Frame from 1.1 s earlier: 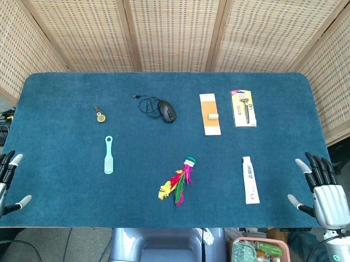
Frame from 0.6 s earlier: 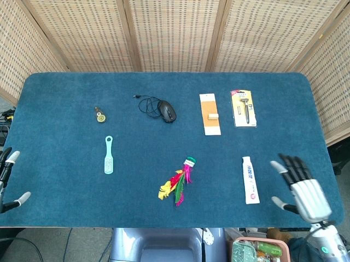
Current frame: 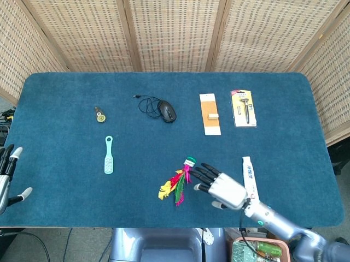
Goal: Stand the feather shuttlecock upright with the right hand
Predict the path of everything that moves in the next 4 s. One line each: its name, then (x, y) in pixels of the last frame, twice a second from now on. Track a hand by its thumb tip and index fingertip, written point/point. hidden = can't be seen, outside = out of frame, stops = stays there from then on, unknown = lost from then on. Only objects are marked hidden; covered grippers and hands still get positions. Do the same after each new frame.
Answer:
colorful feather shuttlecock: (178, 181) (178, 181) (178, 181) (178, 181) (178, 181) (176, 174) (181, 162) (191, 156) (195, 154)
right robot hand: (213, 204)/(195, 188) (196, 198)/(181, 186) (186, 193)/(175, 185) (181, 190)/(173, 184) (178, 188)/(171, 183) (179, 175)/(174, 169) (190, 158)/(187, 152) (200, 157)/(198, 141) (205, 160)/(201, 128)

